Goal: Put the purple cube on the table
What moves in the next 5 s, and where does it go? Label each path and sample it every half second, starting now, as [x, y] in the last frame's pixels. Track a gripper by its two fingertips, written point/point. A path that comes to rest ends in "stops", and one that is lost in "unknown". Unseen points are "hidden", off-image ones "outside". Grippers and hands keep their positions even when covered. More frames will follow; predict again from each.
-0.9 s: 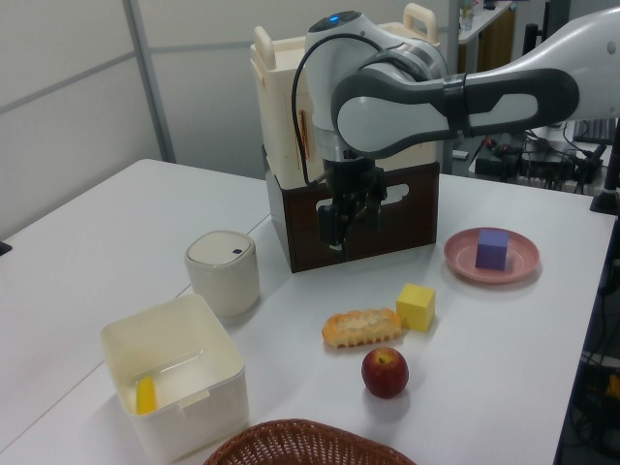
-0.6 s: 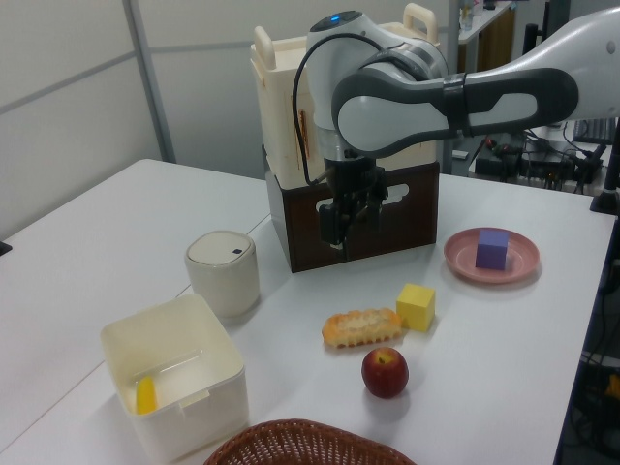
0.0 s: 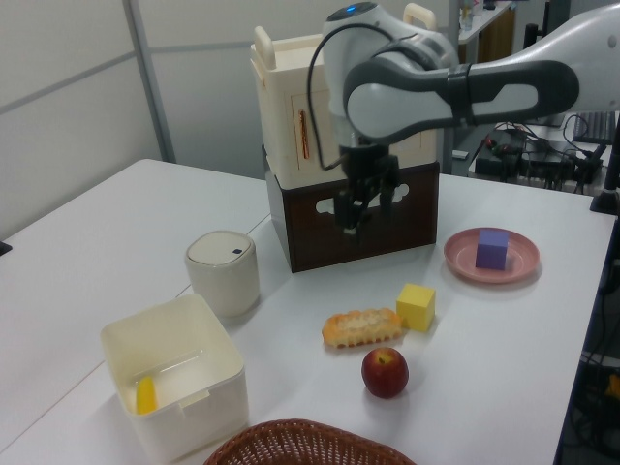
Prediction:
purple cube: [492, 249] [492, 249] [492, 249] [492, 249] [492, 249] [492, 249] [475, 227] [415, 237] [362, 274] [341, 367] [331, 409]
gripper: [385, 216]/[356, 242] [427, 185]/[405, 209] [480, 171]/[468, 193] [501, 192]/[495, 214] [501, 223]/[499, 246] [495, 243]/[494, 264] [488, 228]/[487, 243] [423, 232]/[415, 248] [366, 270]/[355, 288] [352, 285]/[332, 316] [346, 236]/[322, 267]

